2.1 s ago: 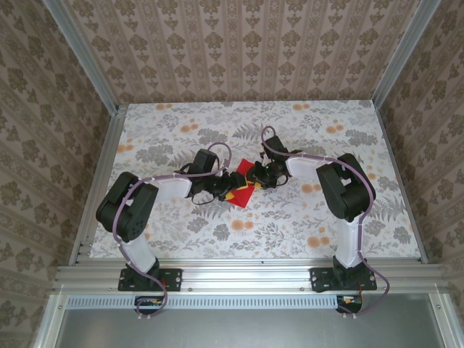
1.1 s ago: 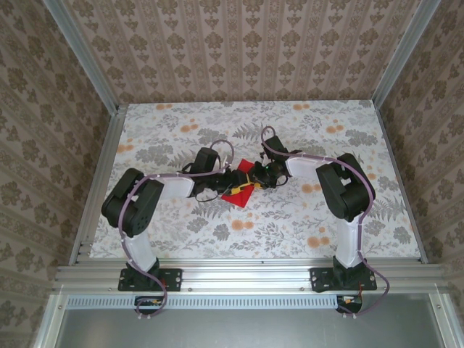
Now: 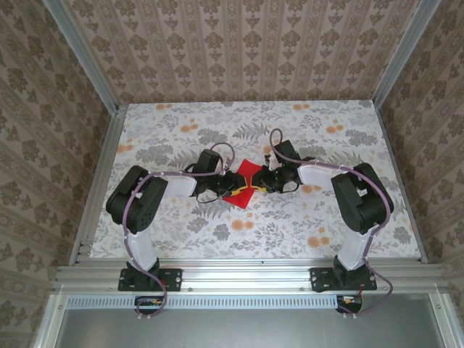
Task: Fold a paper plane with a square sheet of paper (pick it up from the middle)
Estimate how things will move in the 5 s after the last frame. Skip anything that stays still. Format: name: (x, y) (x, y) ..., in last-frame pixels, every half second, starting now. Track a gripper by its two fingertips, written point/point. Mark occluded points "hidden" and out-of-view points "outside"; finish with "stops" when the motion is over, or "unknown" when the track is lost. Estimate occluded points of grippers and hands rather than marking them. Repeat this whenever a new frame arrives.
robot's left gripper: (242, 189)/(246, 186) (242, 189)/(245, 185) (241, 188)/(247, 183) (234, 191)/(240, 187) (230, 196)/(232, 195) (230, 196)/(231, 196) (230, 197)/(231, 196) (230, 197)/(231, 196) (230, 196)/(231, 196) (229, 196)/(231, 195) (226, 190)/(229, 189)
robot's right gripper: (251, 185)/(255, 187) (247, 190)/(251, 192) (249, 193)/(249, 193) (250, 189)/(250, 189) (251, 188)/(251, 188) (250, 188)/(250, 188) (237, 182)/(238, 182) (236, 184)/(238, 185) (234, 187)/(239, 188) (239, 173)/(245, 176) (243, 174)/(248, 175)

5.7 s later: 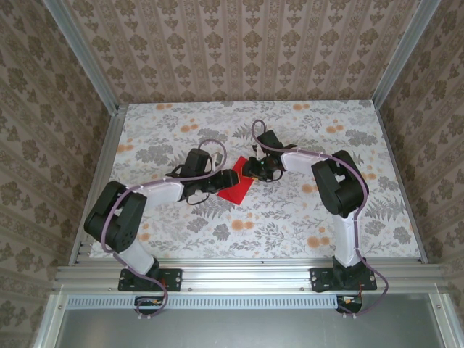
robot's left gripper: (228, 184)/(238, 180) (228, 188)/(235, 185) (225, 186)/(226, 186) (224, 186)/(224, 186) (223, 191)/(231, 190) (222, 192)/(225, 191) (222, 185)/(222, 185) (221, 185)/(221, 185) (224, 185)/(224, 185) (225, 187)/(236, 187) (227, 186)/(235, 184)

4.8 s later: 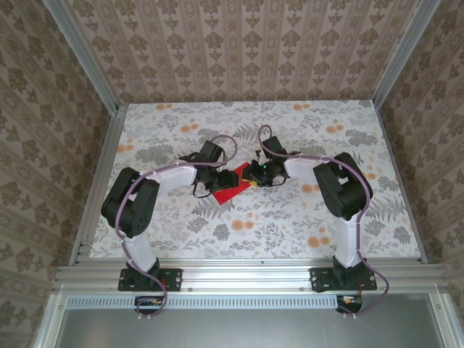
robot's left gripper: (225, 188)/(236, 185) (228, 185)/(231, 184) (228, 185)/(228, 185) (228, 185)/(228, 185) (227, 184)/(227, 184) (226, 185)/(226, 185) (224, 182)/(227, 181) (217, 184)/(220, 183) (215, 191)/(215, 191) (215, 191)/(215, 191) (215, 188)/(217, 187)
robot's right gripper: (242, 179)/(247, 182) (237, 182)/(242, 185) (233, 186)/(237, 188) (231, 188)/(235, 190) (231, 191)/(234, 193) (230, 191)/(233, 192) (233, 193)/(233, 193) (235, 190)/(235, 190) stops

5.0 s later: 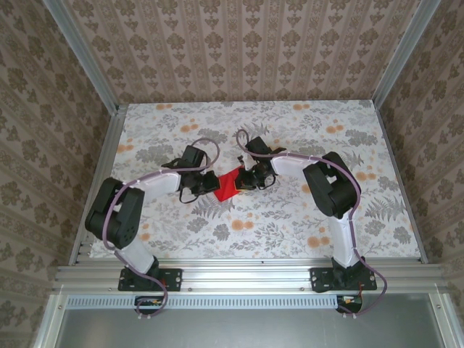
robot's left gripper: (215, 188)/(218, 187) (220, 184)/(224, 183) (221, 190)/(224, 190) (220, 197)/(223, 197) (221, 199)/(223, 199) (221, 200)/(224, 199) (222, 199)/(224, 198) (221, 199)/(223, 198) (221, 198)/(223, 198) (221, 198)/(224, 197) (220, 193)/(225, 192)

